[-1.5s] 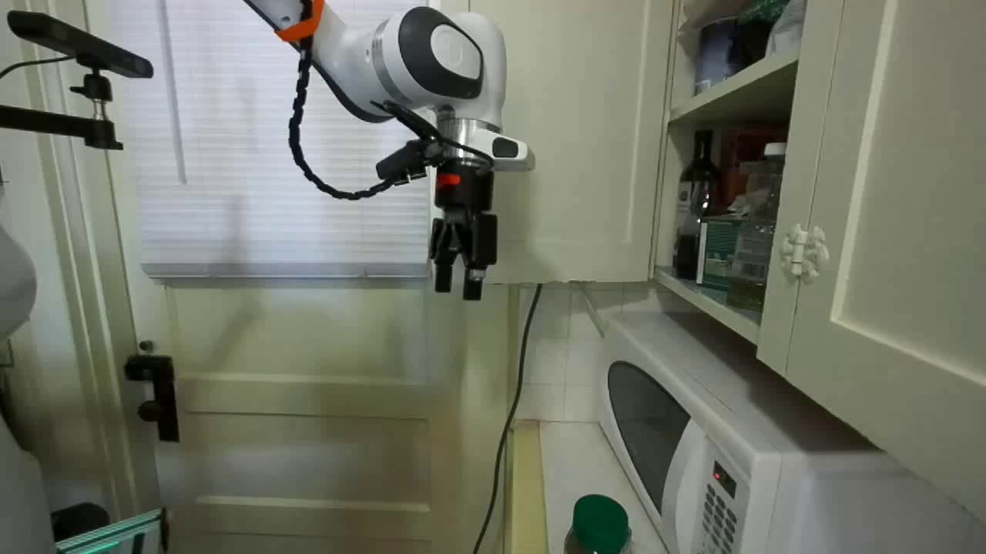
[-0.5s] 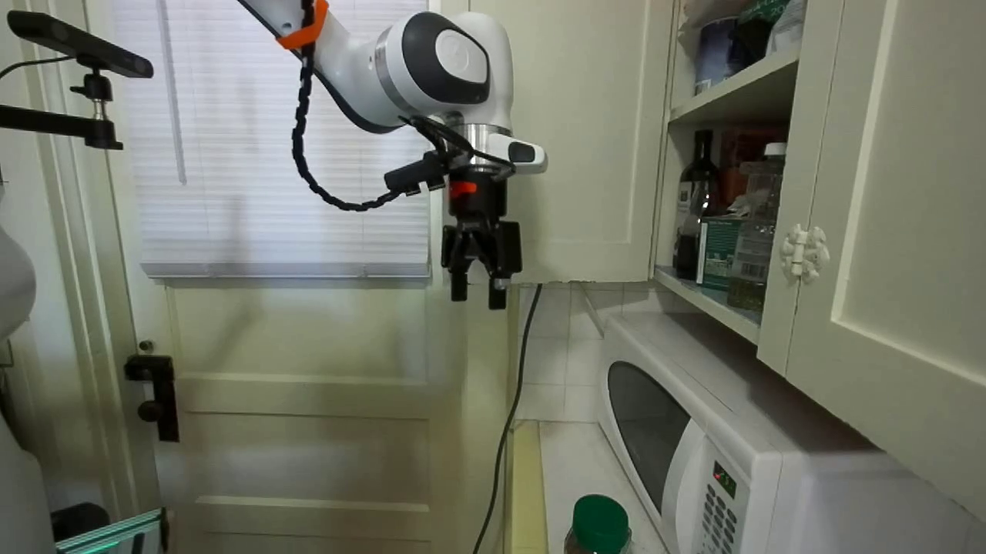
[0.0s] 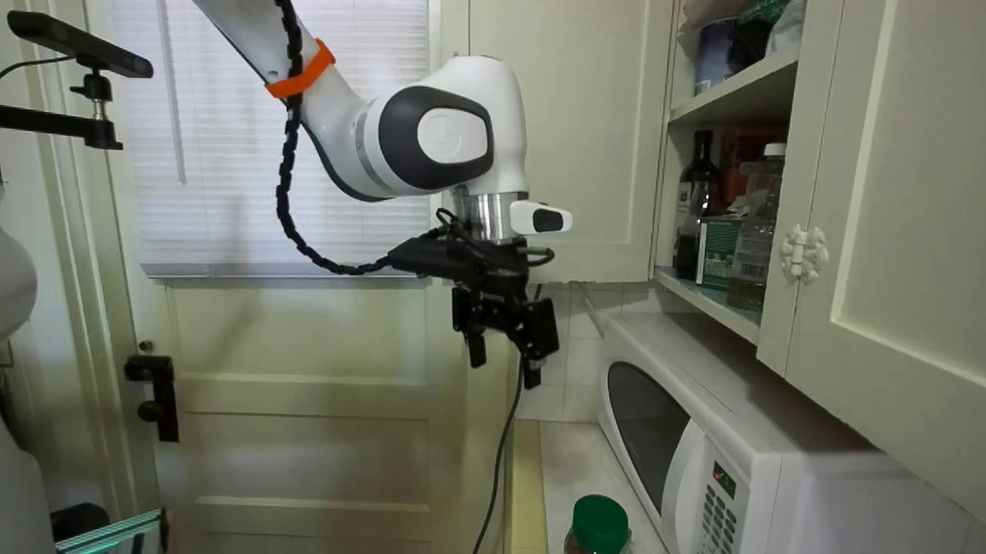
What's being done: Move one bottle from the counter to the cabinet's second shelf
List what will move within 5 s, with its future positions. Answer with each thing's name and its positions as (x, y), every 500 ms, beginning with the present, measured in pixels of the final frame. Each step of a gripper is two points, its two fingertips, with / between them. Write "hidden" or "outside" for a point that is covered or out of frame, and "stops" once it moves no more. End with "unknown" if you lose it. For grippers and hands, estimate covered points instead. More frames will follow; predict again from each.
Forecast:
gripper: (532, 382)/(481, 364) (547, 436)/(487, 411) (548, 435)/(488, 411) (545, 474)/(481, 442) (576, 519)/(502, 487) (595, 548)/(529, 503) (611, 552)/(547, 505) outside/(555, 528) outside/(563, 536) outside/(564, 537) outside/(571, 543)

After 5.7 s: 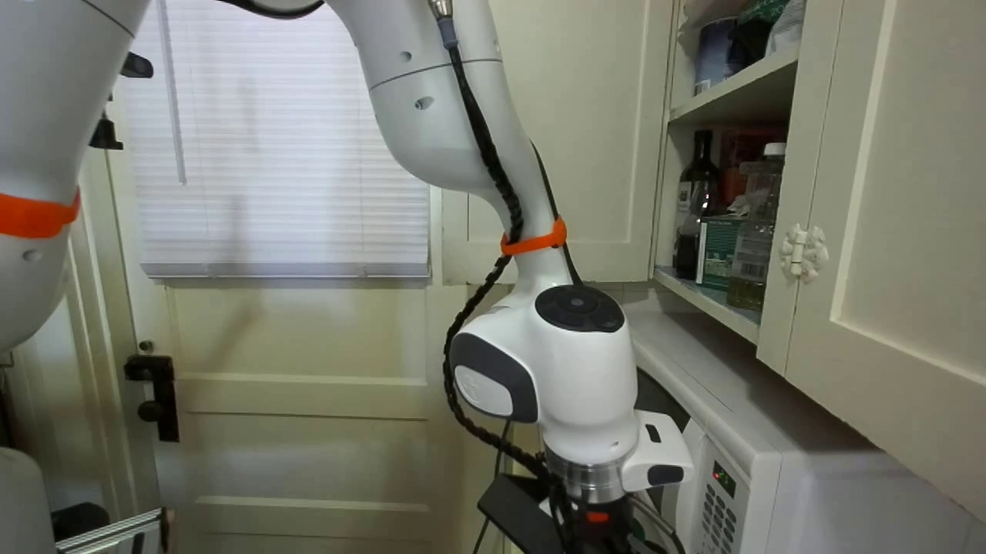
green-lidded jar of brown powder: hidden hidden hidden hidden hidden hidden hidden hidden hidden (572, 461) (555, 321)
gripper: outside outside/(582, 551) outside/(571, 552) outside outside/(562, 548) outside/(568, 535) outside/(569, 536) outside/(575, 542) outside/(569, 549) (603, 469)/(545, 446) (587, 291)/(535, 278)

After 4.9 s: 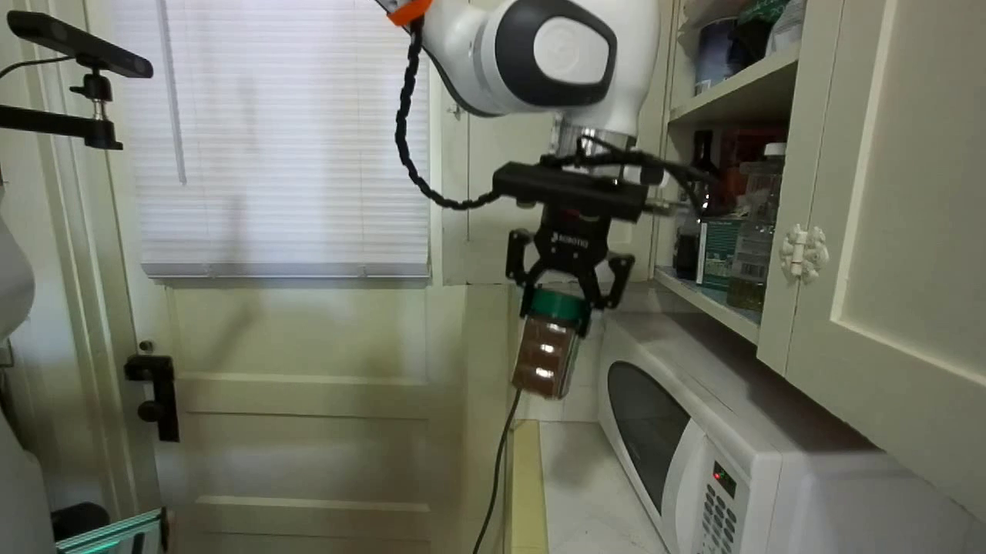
green-lidded jar of brown powder: (549, 345) (574, 255) (590, 203) (616, 156) (658, 101) (677, 68) (682, 48) (695, 39) (706, 40) (713, 40) (718, 41)
gripper: (582, 337)/(529, 320) (614, 197)/(563, 192) (619, 194)/(568, 189) (645, 146)/(593, 149) (690, 78)/(637, 89) (710, 48)/(657, 61) (712, 22)/(660, 34) (727, 20)/(675, 34) (738, 15)/(685, 31) (746, 15)/(693, 32) (748, 16)/(696, 34)

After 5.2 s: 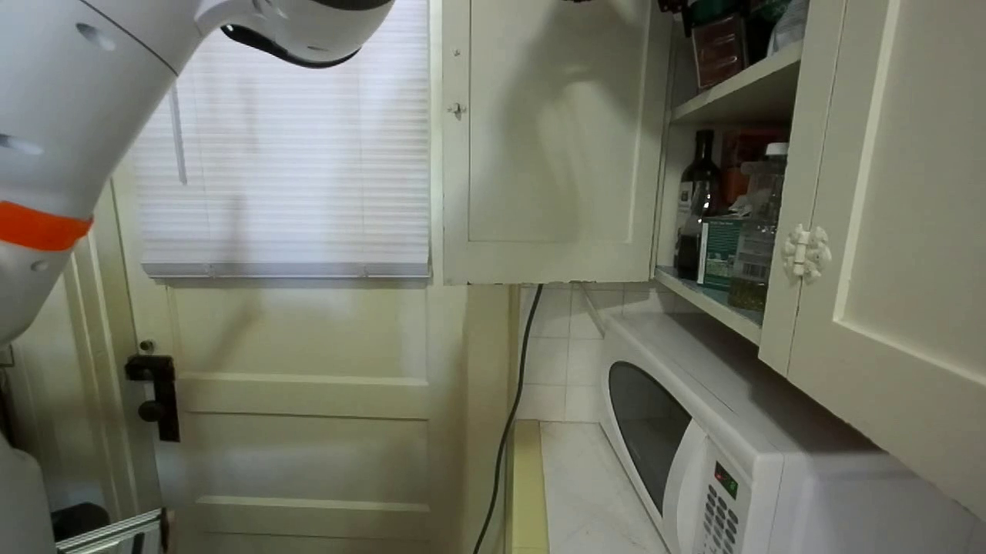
gripper: (749, 16)/(697, 35) (759, 8)/(693, 33) (761, 6)/(694, 32) outside outside outside outside outside (646, 11)/(645, 11) (658, 20)/(657, 21) (681, 44)/(680, 44)

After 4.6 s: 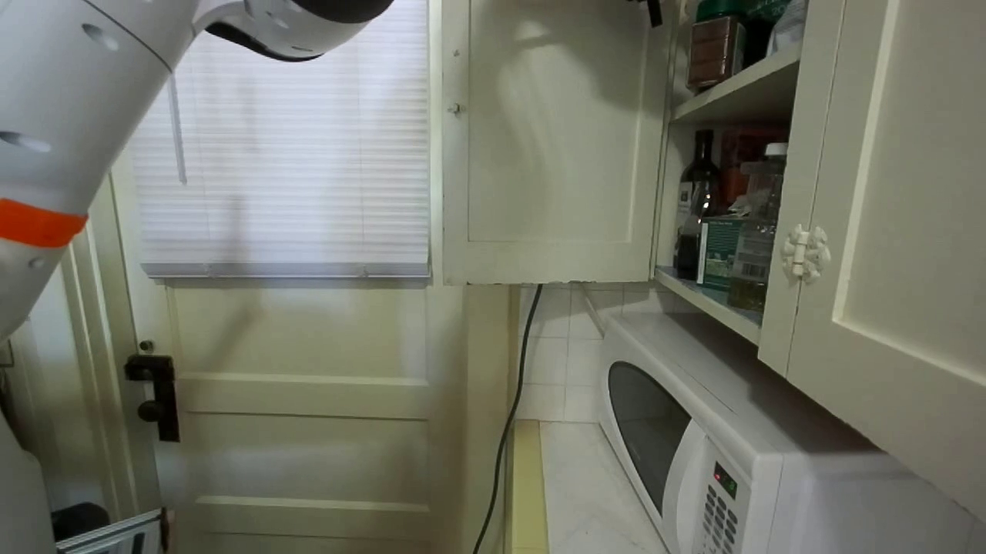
green-lidded jar of brown powder: (716, 43) (716, 43) (724, 41) (733, 39) (737, 38) stops
gripper: (662, 24)/(661, 24) (684, 50)/(684, 50) (698, 56)/(698, 56) (708, 52)/(707, 53) (710, 52)/(709, 52) (710, 60)/(710, 61) (708, 76)/(708, 76) (709, 76)/(708, 76) (689, 88)/(689, 88) (671, 87)/(670, 88) (622, 43)/(611, 45)

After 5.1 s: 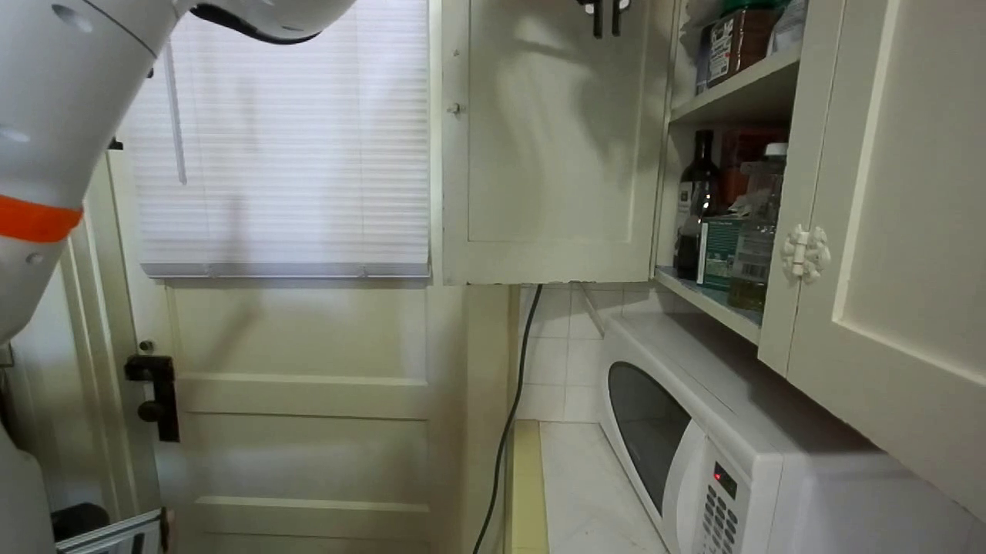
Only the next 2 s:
gripper: (618, 32)/(602, 35) outside outside outside outside

